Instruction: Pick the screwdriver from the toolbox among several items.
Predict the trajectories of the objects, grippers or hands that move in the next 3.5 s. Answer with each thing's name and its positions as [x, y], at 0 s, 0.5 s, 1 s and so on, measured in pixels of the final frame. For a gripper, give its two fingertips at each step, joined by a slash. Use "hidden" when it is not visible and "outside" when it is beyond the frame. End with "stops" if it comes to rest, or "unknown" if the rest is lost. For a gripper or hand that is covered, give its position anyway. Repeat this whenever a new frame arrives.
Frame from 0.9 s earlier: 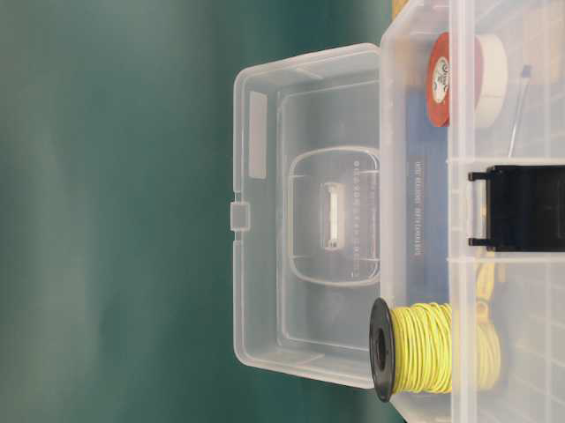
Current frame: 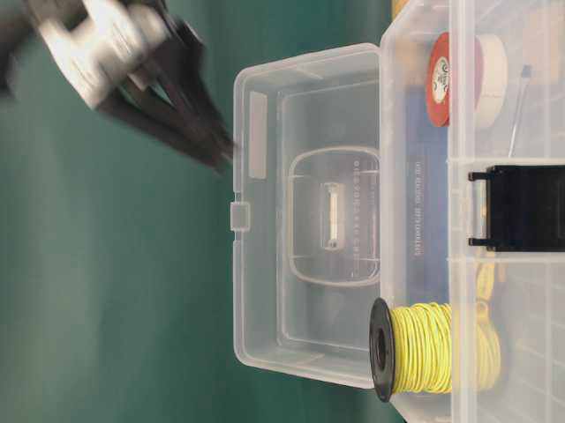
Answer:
black and yellow screwdriver: [499, 210] [499, 210] [499, 210] [459, 210] [324, 187] [554, 364] hidden hidden
black robot gripper: [222, 170]/[237, 152] [422, 265]/[406, 234] [496, 267]/[486, 246] [462, 254]/[468, 240] [302, 243]/[311, 229] outside outside outside

